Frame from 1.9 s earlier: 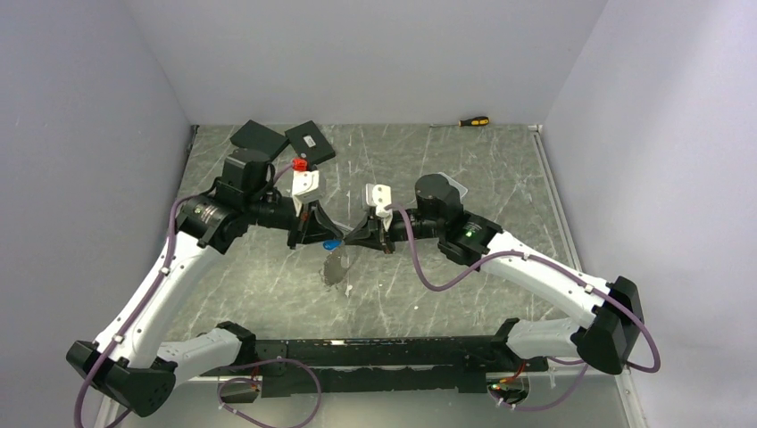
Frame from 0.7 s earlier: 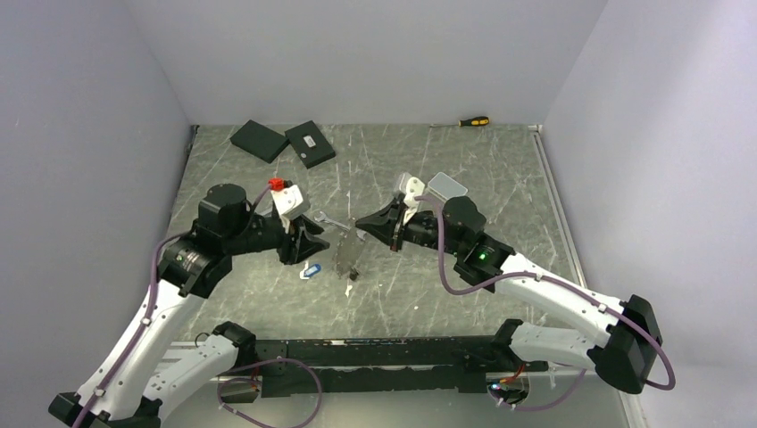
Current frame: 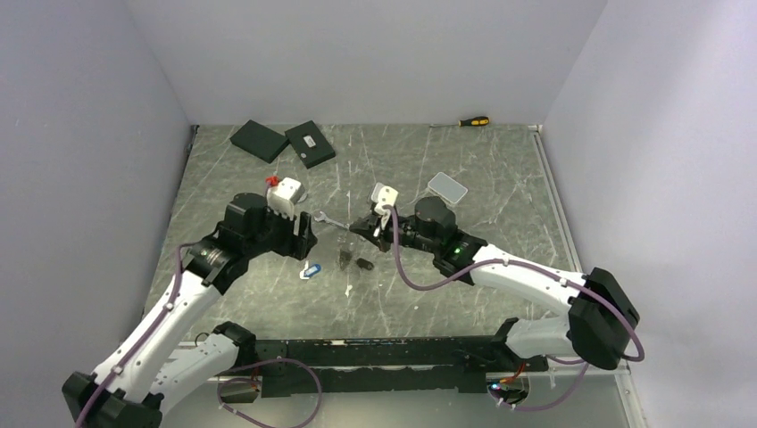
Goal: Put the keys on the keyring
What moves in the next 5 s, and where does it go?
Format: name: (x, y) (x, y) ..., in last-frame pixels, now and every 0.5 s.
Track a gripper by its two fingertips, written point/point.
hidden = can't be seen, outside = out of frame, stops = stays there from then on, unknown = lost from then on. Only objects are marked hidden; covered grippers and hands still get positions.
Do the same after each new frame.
flat metal ring plate with keyrings: (348, 252) (351, 263) (354, 274) (357, 283) (357, 283) (357, 283) (357, 283) (357, 283) (357, 280) (360, 277) (366, 271)
key with black head: (364, 264) (356, 259) (348, 255) (341, 252) (341, 252) (341, 252) (341, 252) (342, 253) (351, 259) hidden (312, 279)
robot's left gripper: (292, 229)/(316, 239) (281, 256)/(306, 255) (271, 249)/(305, 248) (275, 248)/(305, 250) (287, 267)/(311, 266) (311, 278)/(326, 278) (320, 280)/(332, 279) (329, 283)/(333, 283) (329, 279)/(329, 279) (340, 265)/(340, 265) (351, 255)/(351, 255)
robot's right gripper: (350, 227)/(350, 227) (380, 295)/(383, 289) (388, 267)/(414, 251) (377, 251)/(400, 235) (378, 262)/(398, 249) (387, 267)/(410, 256) (389, 271)/(412, 259) (390, 272)/(412, 260) (390, 272)/(412, 260) (382, 256)/(403, 239) (381, 266)/(391, 236)

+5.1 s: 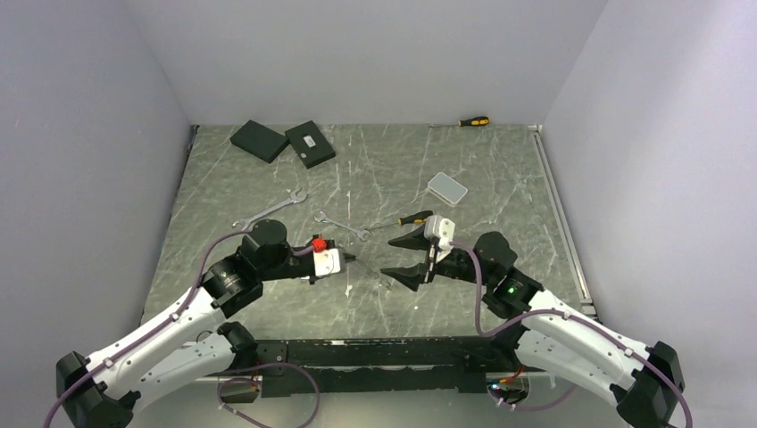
flat metal ring plate with keyrings: (368, 270) (372, 268) (376, 266) (380, 265) (383, 259) (381, 255) (379, 256) (377, 258) (376, 259) (372, 265) (369, 270)
key with black head: (312, 279) (316, 278) (320, 277) (324, 277) (348, 259) (354, 248) hidden hidden hidden hidden (326, 274)
robot's left gripper: (355, 258)/(355, 258) (366, 254)/(366, 254) (370, 252)/(370, 252) (371, 252)/(371, 252) (370, 247)/(371, 260) (361, 246)/(363, 268) (372, 249)/(373, 259) (373, 252)/(373, 259) (373, 252)/(374, 261) (374, 254)/(374, 254) (370, 254)/(370, 254)
robot's right gripper: (381, 268)/(388, 242) (379, 268)/(381, 257) (376, 261)/(377, 254) (374, 253)/(375, 249) (376, 251)/(376, 251) (380, 251)/(380, 251) (376, 257)/(376, 257) (376, 257)/(376, 257) (375, 254)/(375, 254) (375, 254)/(376, 252) (377, 268)/(385, 242)

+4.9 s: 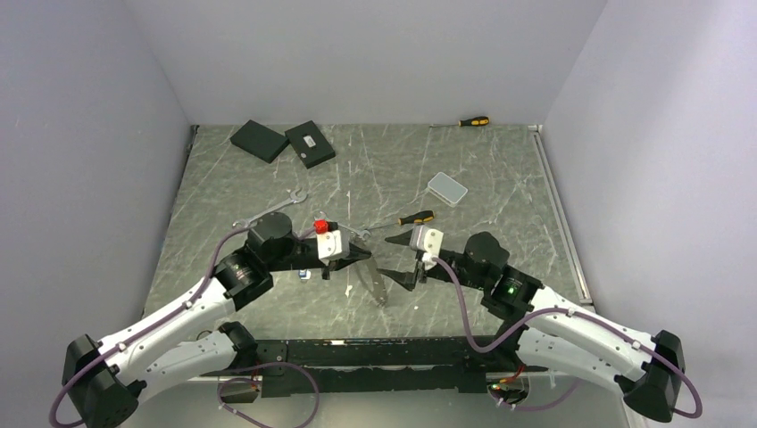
flat metal ring plate with keyrings: (369, 271) (369, 261) (372, 253) (375, 238) (374, 226) (371, 227) (376, 234) (377, 239) stops
key with black head: (325, 274) (329, 273) (331, 269) (336, 259) (339, 252) (336, 254) (336, 261) (335, 262) (334, 265) (350, 239) (338, 254)
robot's left gripper: (370, 254)/(370, 254) (371, 248)/(371, 248) (372, 238)/(372, 238) (370, 221)/(370, 221) (369, 210)/(369, 210) (366, 213)/(366, 213) (371, 221)/(371, 221) (371, 224)/(371, 224) (371, 226)/(371, 226) (356, 216)/(363, 235) (370, 241)/(371, 254)
robot's right gripper: (377, 268)/(385, 239) (374, 265)/(378, 253) (375, 255)/(375, 255) (371, 241)/(372, 240) (374, 235)/(376, 232) (378, 240)/(385, 226) (378, 226)/(382, 218) (371, 231)/(373, 227) (373, 230)/(374, 229) (380, 233)/(380, 232) (381, 245)/(381, 245)

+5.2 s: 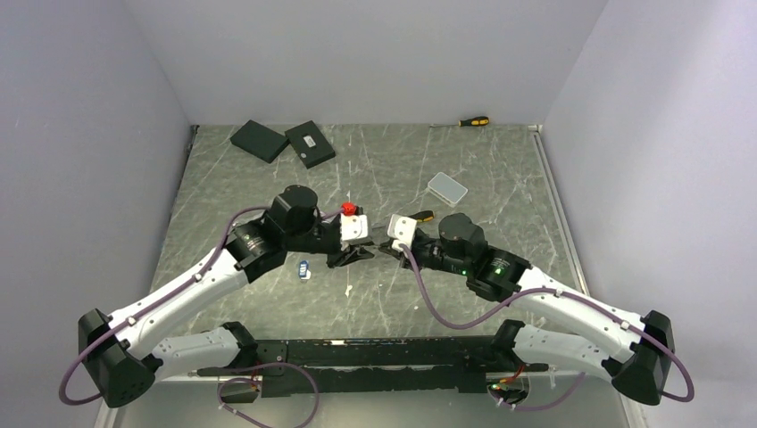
flat metal ring plate with keyrings: (380, 241) (380, 240) (380, 240) (379, 241) (375, 243) (370, 246) (375, 230) (381, 217) (380, 212) (379, 211) (385, 222)
key with black head: (332, 261) (335, 260) (337, 259) (338, 259) (339, 260) (339, 261) (342, 252) (344, 241) hidden hidden hidden
robot's left gripper: (373, 245)/(373, 255) (377, 248)/(377, 248) (379, 245)/(379, 248) (380, 247)/(380, 247) (377, 244)/(377, 244) (379, 238)/(379, 238) (367, 207)/(367, 207) (357, 199)/(357, 199) (358, 190)/(358, 190) (377, 184)/(377, 184) (391, 197)/(391, 197)
robot's right gripper: (380, 247)/(380, 246) (379, 248)/(379, 247) (380, 247)/(380, 247) (380, 246)/(380, 246) (382, 259)/(390, 238) (381, 250)/(383, 245) (373, 258)/(378, 243) (384, 261)/(392, 239) (386, 248)/(394, 224) (395, 232)/(400, 218) (393, 210)/(398, 200)

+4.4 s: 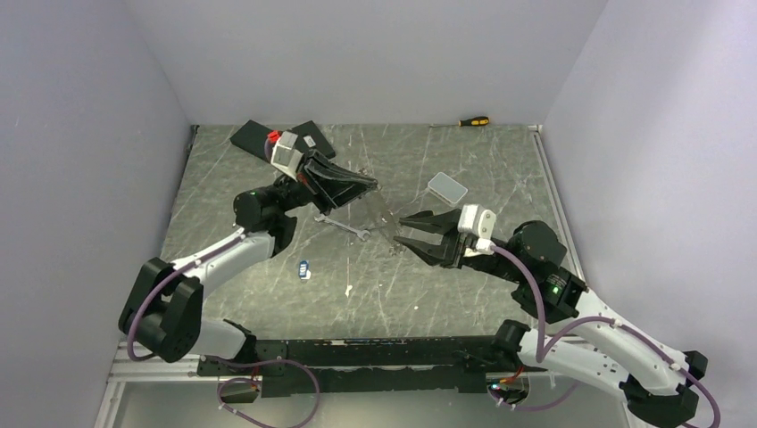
flat metal ring plate with keyrings: (378, 209) (384, 220) (390, 232) (390, 234) (389, 234) (386, 236) (369, 251) (389, 244) (379, 251) stops
key with black head: hidden hidden hidden hidden hidden hidden (406, 242) hidden (344, 248) (343, 248) hidden
robot's left gripper: (376, 183)/(376, 183) (390, 197)/(390, 197) (392, 201)/(392, 201) (393, 204)/(393, 204) (393, 205)/(393, 205) (393, 207)/(393, 207) (396, 213)/(393, 221) (385, 223)/(383, 232) (368, 204)/(374, 220) (314, 209)/(337, 221) (335, 252)/(354, 264)
robot's right gripper: (394, 235)/(399, 220) (393, 210)/(399, 199) (396, 211)/(401, 200) (396, 209)/(401, 200) (393, 212)/(394, 210) (393, 214)/(393, 214) (390, 226)/(390, 226) (391, 233)/(391, 233) (388, 237)/(388, 236) (375, 258)/(386, 243) (393, 252)/(412, 242)

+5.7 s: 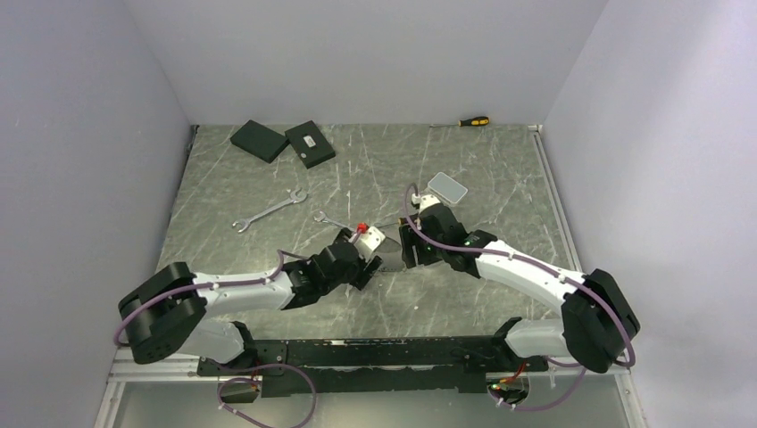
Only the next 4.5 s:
robot's right gripper: (404, 256)/(426, 249) (405, 262)/(419, 258) (405, 262)/(413, 260) (408, 255)/(420, 253) (406, 259)/(415, 258) (407, 262)/(412, 261) stops

